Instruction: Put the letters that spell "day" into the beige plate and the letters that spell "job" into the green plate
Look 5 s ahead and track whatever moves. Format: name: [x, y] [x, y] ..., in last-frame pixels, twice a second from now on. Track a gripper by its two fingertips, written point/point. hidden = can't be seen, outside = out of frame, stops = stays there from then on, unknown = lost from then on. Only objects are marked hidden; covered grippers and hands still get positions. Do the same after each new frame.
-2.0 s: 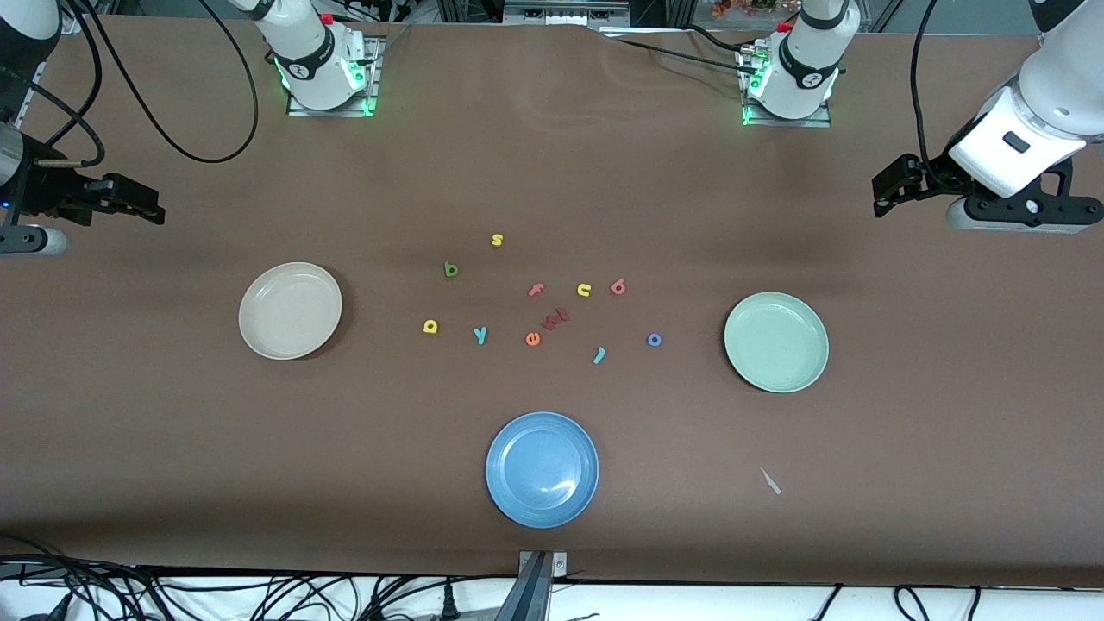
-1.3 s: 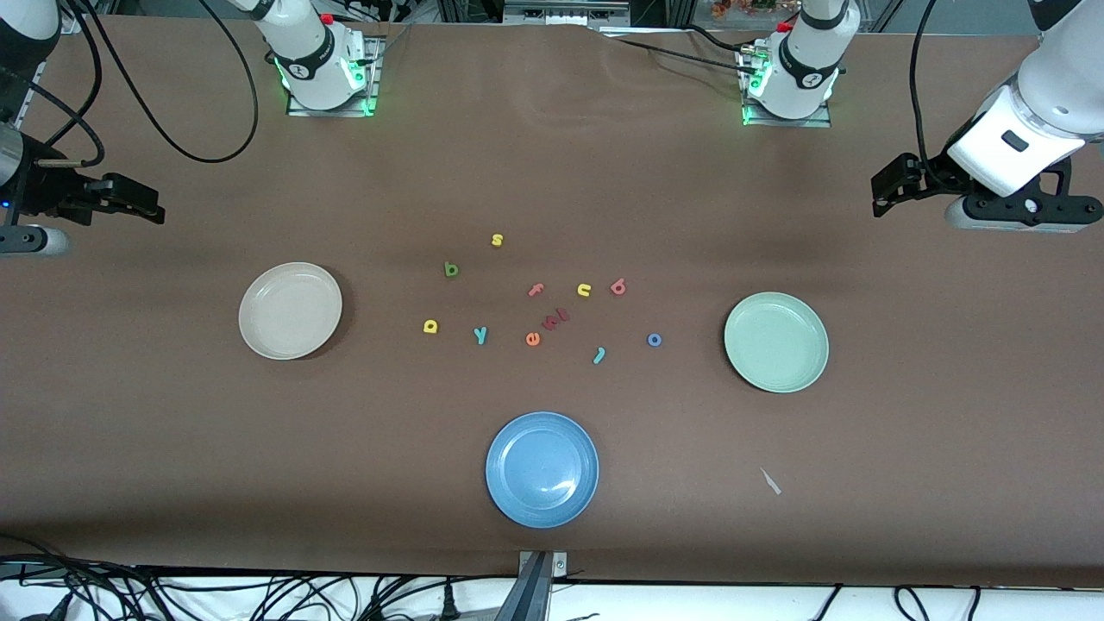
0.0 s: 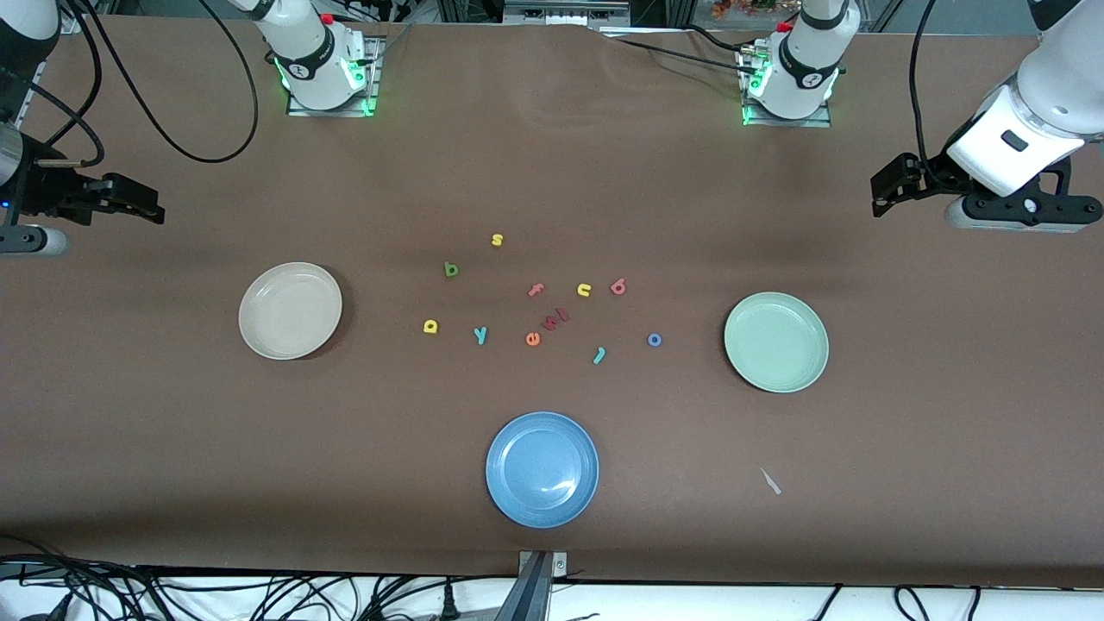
robot's left gripper: [876, 211]/[946, 214] [867, 209]/[936, 214] [864, 211]/[933, 216] [864, 215]/[932, 219] [864, 215]/[932, 219] [864, 215]/[932, 219] [866, 215]/[935, 220] [867, 215]/[935, 220] [867, 215]/[935, 220] [867, 215]/[935, 220] [833, 208]/[901, 217]

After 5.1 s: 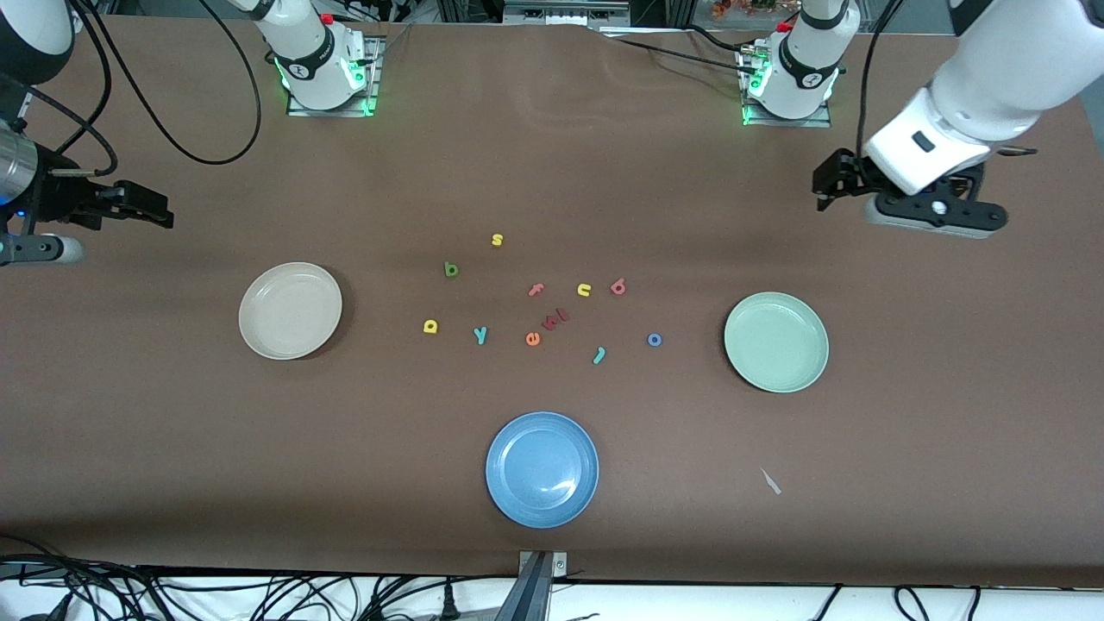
robot's left gripper: [820, 205]/[888, 216] [739, 207]/[799, 227] [669, 236]/[720, 260] [641, 260]/[687, 280] [622, 268]/[664, 281] [610, 274]/[652, 284] [602, 280]/[643, 290] [602, 280]/[636, 288] [613, 284]/[625, 287] [629, 287]/[641, 289] [694, 310]/[707, 311]
robot's right gripper: [104, 224]/[169, 222] [173, 250]/[233, 244] [244, 272]/[297, 263] [340, 304]/[389, 304] [391, 319]/[435, 323] [400, 324]/[443, 328] [399, 325]/[442, 328] [405, 329]/[440, 331] [412, 329]/[441, 331] stops

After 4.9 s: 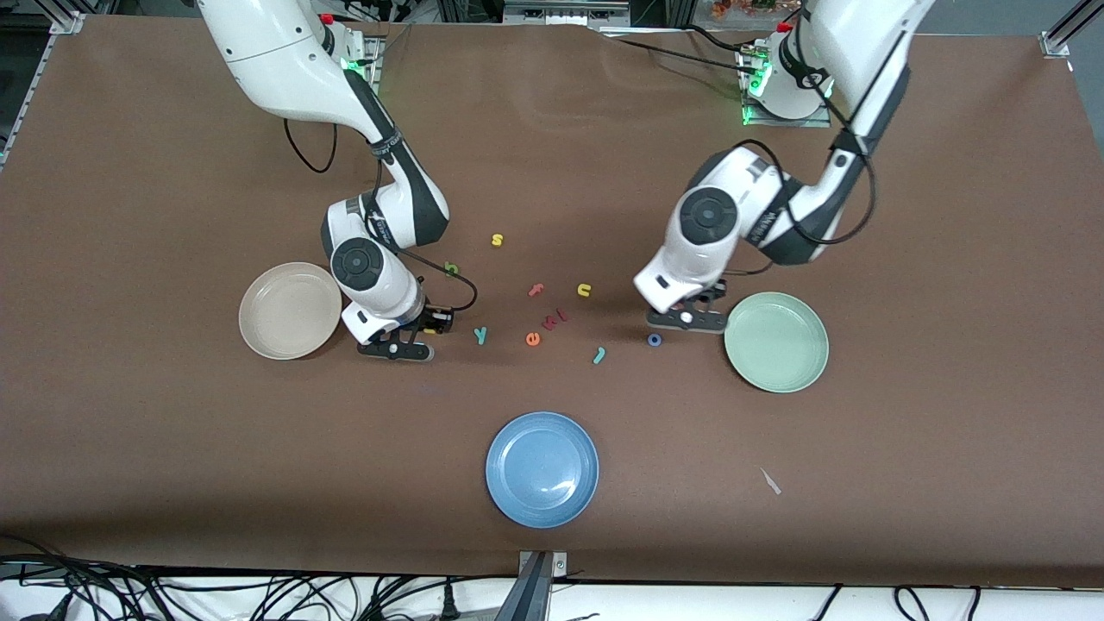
yellow letter a: [430, 326] [430, 326] [430, 326] hidden hidden hidden [288, 316] stops
robot's left gripper: [671, 299]/[685, 301] [742, 323]/[756, 324] [767, 323]/[780, 323] [763, 318]/[775, 318] [754, 316]/[781, 317] [738, 330]/[787, 338] [669, 339]/[717, 354] [608, 353]/[651, 370] [590, 348]/[631, 371] [588, 343]/[620, 363] [598, 352]/[608, 358]
robot's right gripper: [417, 328]/[438, 330] [423, 329]/[435, 331] [409, 324]/[422, 325] [334, 311]/[348, 310] [280, 300]/[294, 296] [283, 302]/[327, 291] [373, 278]/[417, 271] [406, 270]/[449, 260] [428, 277]/[468, 265] [436, 276]/[464, 268] [443, 275]/[456, 271]

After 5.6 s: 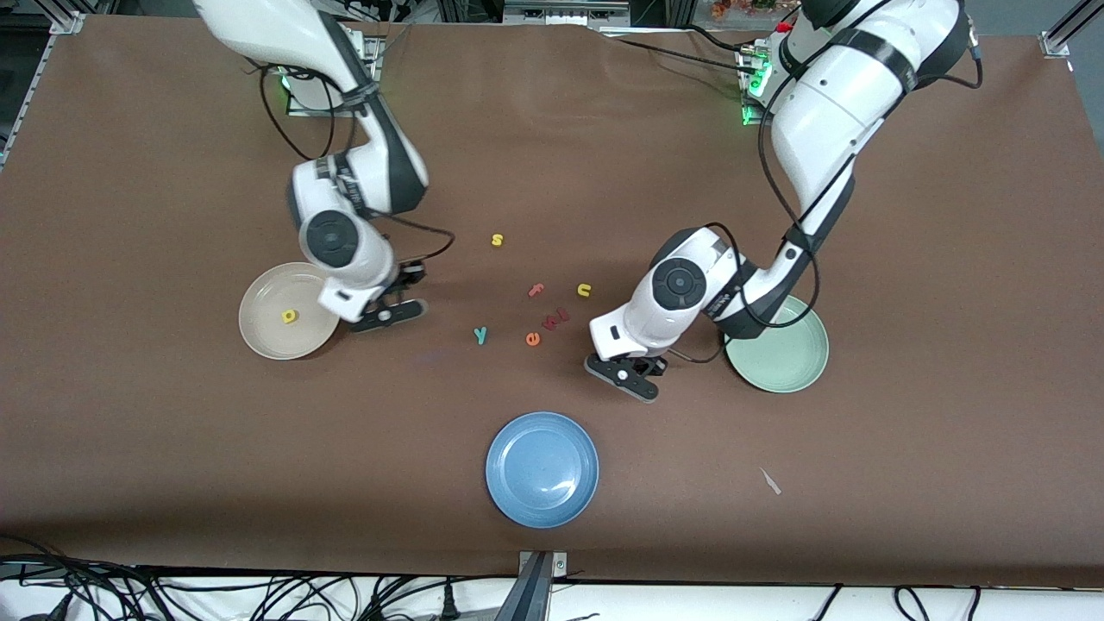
robot's left gripper: [616, 363]/[621, 366] [692, 364]/[698, 367] [780, 349]/[786, 351] [760, 333]/[766, 335] [752, 337]/[757, 339] [743, 336]/[763, 345] [710, 329]/[755, 344] [649, 320]/[695, 324] [639, 335]/[685, 338] [638, 335]/[676, 337] [644, 335]/[666, 336]
robot's right gripper: [393, 289]/[406, 285] [311, 311]/[325, 309] [293, 322]/[334, 318] [341, 332]/[387, 329] [397, 331]/[443, 333] [427, 332]/[472, 337] [442, 337]/[487, 341] [451, 333]/[494, 336] [455, 335]/[490, 336] [459, 334]/[489, 335] [464, 335]/[484, 335]

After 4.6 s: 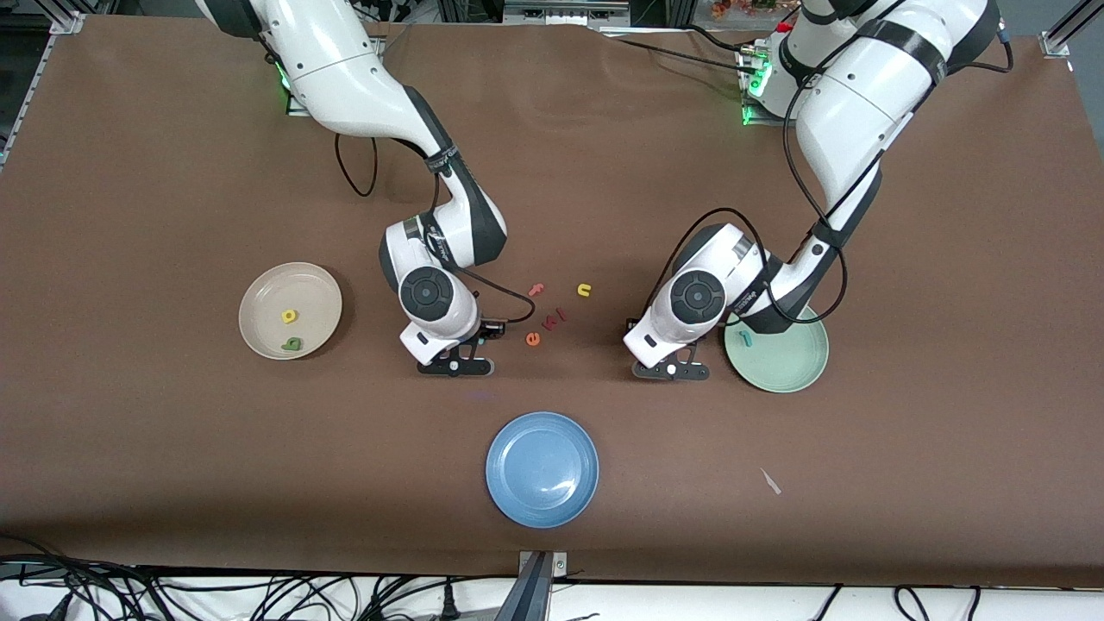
robot's left gripper: [639, 334]/[675, 337] [644, 335]/[665, 336] [648, 336]/[660, 337] [669, 338]/[681, 338] [729, 343]/[742, 345] [770, 344]/[783, 346] [782, 345]/[795, 346] [776, 347]/[799, 350] [771, 356]/[821, 362] [791, 335]/[850, 339] [821, 287]/[887, 290]
robot's right gripper: [461, 334]/[487, 335] [465, 335]/[482, 335] [468, 335]/[480, 336] [456, 334]/[468, 335] [371, 326]/[384, 328] [289, 305]/[301, 305] [278, 304]/[308, 303] [267, 286]/[318, 282] [259, 280]/[313, 274] [209, 276]/[269, 262] [145, 228]/[211, 220]

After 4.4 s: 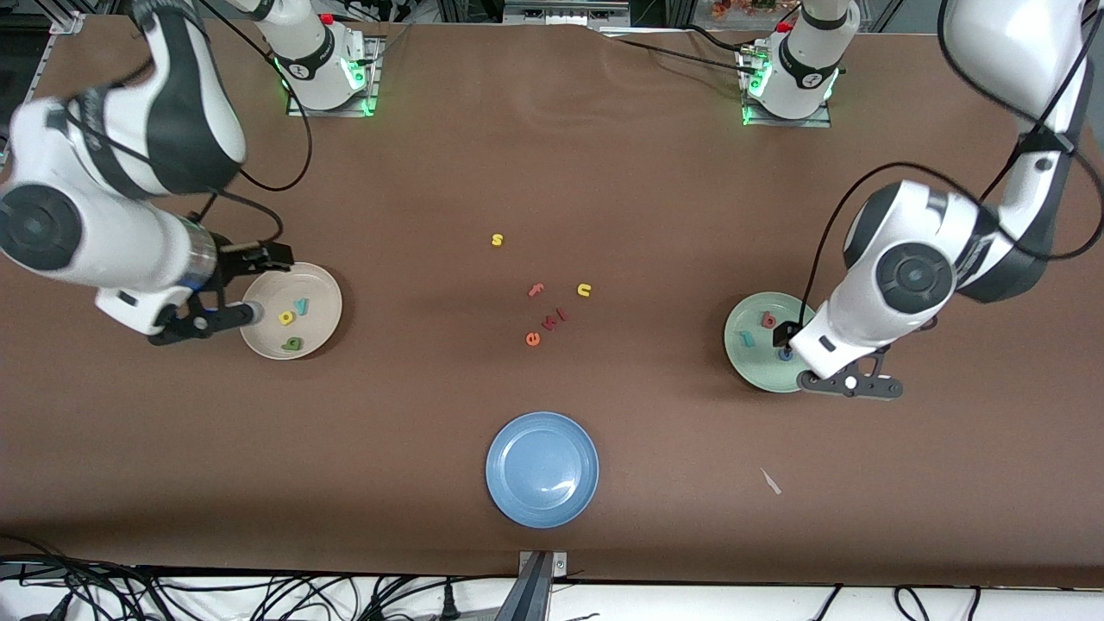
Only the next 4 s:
robot's left gripper: [787, 346]/[844, 352] [810, 299]/[875, 300] [872, 251]/[941, 254] [852, 217]/[919, 221] [901, 227]/[969, 232] [908, 233]/[977, 239] stops
robot's right gripper: [226, 280]/[284, 266] [154, 233]/[221, 223] [114, 204]/[184, 200] [82, 198]/[152, 197] [88, 199]/[156, 198] stops

